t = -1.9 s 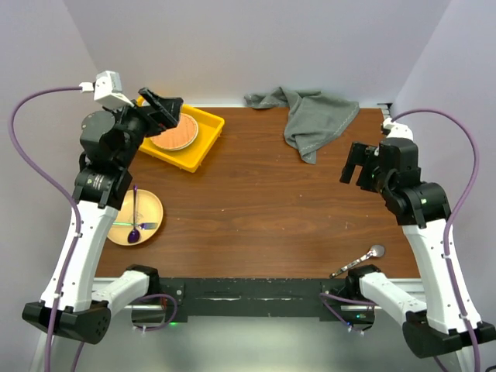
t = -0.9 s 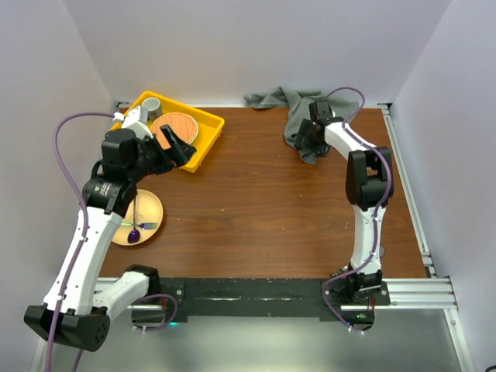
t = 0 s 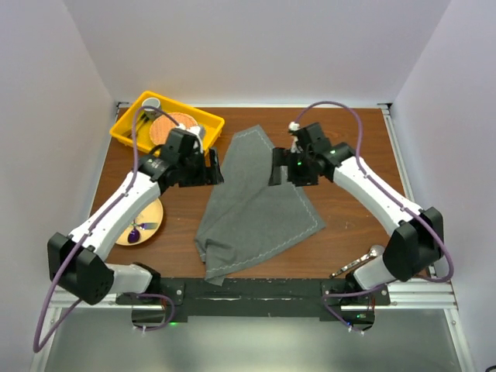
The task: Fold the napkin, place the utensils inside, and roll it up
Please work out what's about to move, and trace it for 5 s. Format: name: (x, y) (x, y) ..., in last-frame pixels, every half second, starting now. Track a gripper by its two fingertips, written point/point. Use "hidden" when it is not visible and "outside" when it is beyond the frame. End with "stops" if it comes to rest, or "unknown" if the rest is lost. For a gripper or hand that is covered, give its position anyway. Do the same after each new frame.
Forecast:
gray cloth napkin: (254, 210) (254, 210) (254, 210) (254, 210) (267, 184) (288, 185) (291, 186) (288, 177) (285, 167) (278, 169) (275, 193)
robot's left gripper: (201, 182)/(222, 180) (216, 222)/(232, 229) (215, 223)/(230, 228) (211, 217)/(226, 221) (217, 205)/(228, 207) (248, 226)/(260, 232) (237, 197)/(254, 201) (244, 196)/(244, 196) (234, 126)/(234, 126) (211, 105)/(211, 105) (216, 165)/(227, 168)
robot's right gripper: (270, 184)/(295, 184) (308, 215)/(328, 215) (313, 227)/(326, 228) (317, 225)/(317, 225) (333, 158)/(333, 158) (351, 178)/(351, 178) (345, 179)/(345, 179) (347, 174)/(347, 174) (377, 140)/(377, 140) (400, 130)/(400, 130) (354, 182)/(354, 182)

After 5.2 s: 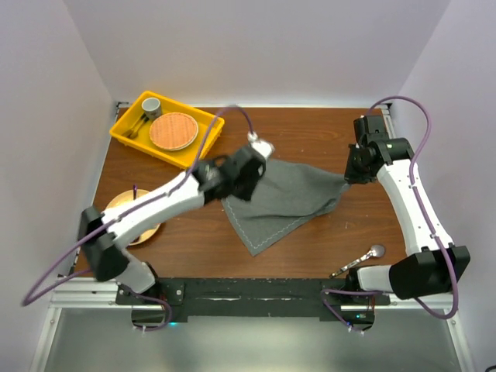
gray cloth napkin: (276, 198) (273, 195) (273, 195) (274, 193) (279, 194) (286, 197) (291, 195) (295, 189) (295, 186) stops
robot's left gripper: (244, 189)/(250, 192) (256, 237)/(262, 243) (254, 245)/(261, 252) (255, 245)/(255, 246) (262, 151)/(262, 151) (168, 98)/(168, 98) (212, 100)/(212, 100) (245, 122)/(245, 122) (251, 102)/(274, 106) (210, 126)/(234, 129) (170, 162)/(193, 159)
robot's right gripper: (352, 181)/(352, 181) (347, 180)/(347, 180) (346, 180)/(346, 180) (346, 178)/(346, 178) (364, 133)/(364, 133) (416, 154)/(416, 154) (399, 116)/(399, 116) (352, 148)/(352, 148) (349, 130)/(369, 135) (277, 162)/(298, 160) (236, 212)/(255, 199)

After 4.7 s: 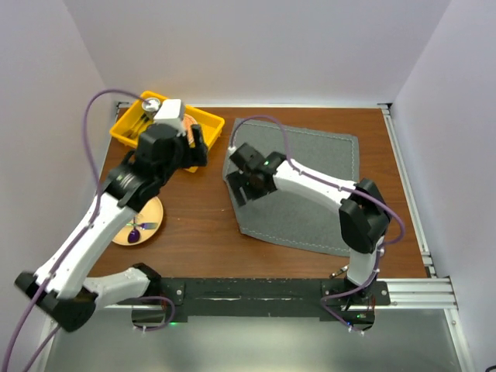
gray cloth napkin: (295, 186) (299, 182) (303, 178) (305, 176) (305, 176) (305, 176) (305, 176) (297, 185) (287, 199) (285, 204) (285, 204)
robot's left gripper: (182, 147)/(207, 147) (173, 167)/(195, 164) (174, 169)/(196, 166) (183, 170)/(204, 168) stops
robot's right gripper: (243, 201)/(263, 192) (239, 218)/(252, 208) (277, 180)/(283, 178) (261, 187)/(271, 182) (263, 188)/(268, 185) (262, 189)/(269, 184) (265, 191)/(269, 189) (263, 189)/(263, 189) (242, 213)/(242, 213) (239, 218)/(245, 216) (239, 228)/(248, 223)

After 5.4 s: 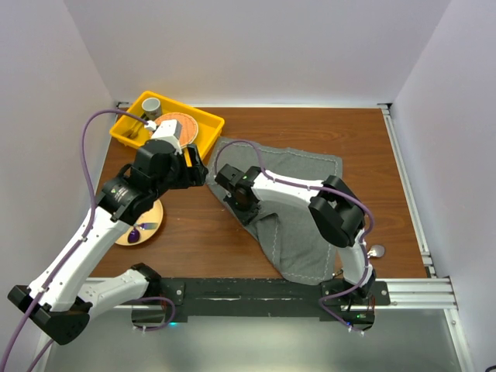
gray cloth napkin: (285, 204) (282, 205) (268, 211) (267, 211) (270, 209) (280, 199) (289, 182) (293, 175) stops
robot's left gripper: (185, 171)/(206, 170) (183, 171)/(205, 170) (174, 174)/(197, 171) (206, 193)/(222, 195) (225, 177)/(241, 179) (241, 157)/(256, 157) (253, 138)/(268, 138) (258, 138)/(275, 138) (239, 111)/(260, 110) (182, 155)/(206, 152) (177, 164)/(201, 161)
robot's right gripper: (245, 223)/(247, 222) (233, 226)/(233, 226) (207, 234)/(219, 229) (285, 174)/(298, 176) (309, 179)/(323, 183) (318, 164)/(332, 167) (324, 147)/(338, 150) (331, 144)/(347, 147) (308, 150)/(327, 149) (237, 202)/(247, 195) (216, 221)/(225, 212)

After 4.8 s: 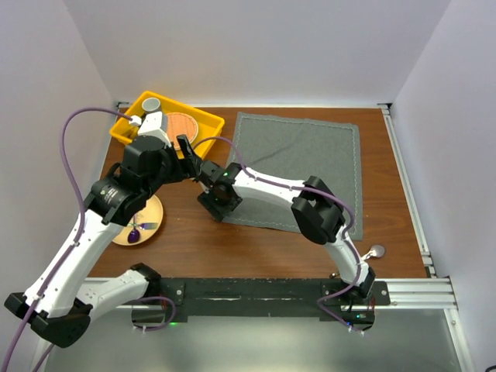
gray cloth napkin: (293, 175) (293, 175) (292, 177) (290, 179) (287, 183) (303, 172) (307, 169) (310, 166) stops
robot's left gripper: (177, 163)/(200, 160) (178, 164)/(201, 161) (177, 164)/(202, 161) (176, 164)/(201, 160) (177, 160)/(202, 156) (179, 163)/(204, 161) (187, 165)/(211, 164) (195, 155)/(219, 155) (198, 153)/(222, 152) stops
robot's right gripper: (220, 219)/(231, 209) (215, 222)/(224, 213) (216, 221)/(223, 213) (219, 221)/(219, 221) (216, 218)/(216, 218) (290, 157)/(290, 157) (321, 147)/(321, 147) (329, 134)/(329, 134) (338, 129)/(338, 129) (339, 129)/(339, 129) (341, 128)/(356, 131)

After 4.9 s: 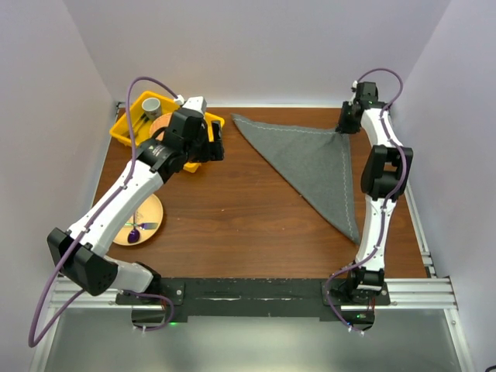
robot's left gripper: (199, 151)/(222, 150) (201, 150)/(224, 151) (240, 139)/(248, 140) (262, 130)/(265, 131) (263, 118)/(263, 118) (246, 121)/(246, 121) (239, 122)/(239, 122) (248, 103)/(249, 103) (250, 104)/(251, 104) (233, 147)/(238, 147) (229, 156)/(240, 158)
robot's right gripper: (337, 130)/(342, 131) (343, 136)/(361, 141) (344, 200)/(356, 205) (348, 231)/(352, 234) (349, 218)/(355, 223) (342, 217)/(348, 221) (347, 217)/(355, 222) (324, 186)/(342, 190) (289, 176)/(298, 177) (300, 174)/(320, 180) (346, 234)/(366, 253)

